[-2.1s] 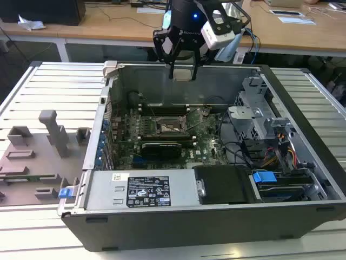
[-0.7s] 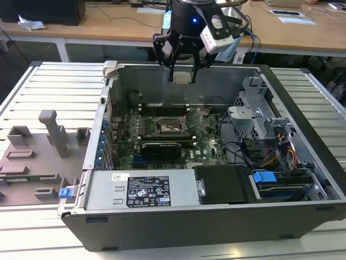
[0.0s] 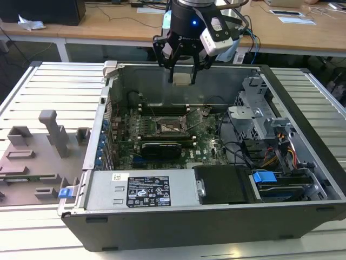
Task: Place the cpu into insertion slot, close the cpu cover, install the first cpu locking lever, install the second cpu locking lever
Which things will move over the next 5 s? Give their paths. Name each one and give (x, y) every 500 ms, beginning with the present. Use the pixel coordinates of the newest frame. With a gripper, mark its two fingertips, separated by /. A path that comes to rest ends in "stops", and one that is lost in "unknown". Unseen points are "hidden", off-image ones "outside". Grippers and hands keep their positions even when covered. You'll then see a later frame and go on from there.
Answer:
silver CPU chip: (182, 79) (182, 80) (182, 80) (182, 81) (182, 82) (181, 83) (181, 84) (181, 85) stops
gripper: (191, 82)/(172, 81) (191, 83)/(172, 82) (190, 84)/(172, 83) (190, 84)/(172, 84) (190, 85)/(172, 84) (190, 86)/(172, 85) (190, 87)/(172, 86) (190, 88)/(172, 87) stops

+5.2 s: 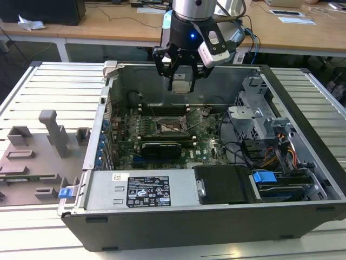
silver CPU chip: (181, 87) (181, 88) (181, 88) (181, 89) (181, 90) (181, 90) (180, 92) (180, 95) (177, 99) (175, 103) (175, 106)
gripper: (190, 90)/(171, 89) (189, 91)/(171, 90) (189, 91)/(171, 91) (189, 92)/(171, 91) (189, 93)/(171, 92) (189, 93)/(171, 93) (189, 95)/(171, 94) (188, 98)/(171, 97) (187, 102)/(170, 101) (183, 105)/(166, 105) (183, 109)/(166, 108)

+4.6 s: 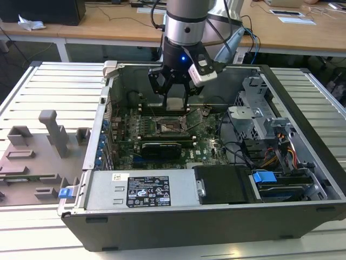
silver CPU chip: (175, 104) (175, 107) (174, 110) stops
gripper: (183, 106)/(166, 106) (183, 109)/(166, 109) (182, 113)/(166, 112) (182, 113)/(166, 113) (182, 113)/(166, 113) (182, 114)/(166, 113) (182, 115)/(166, 112) stops

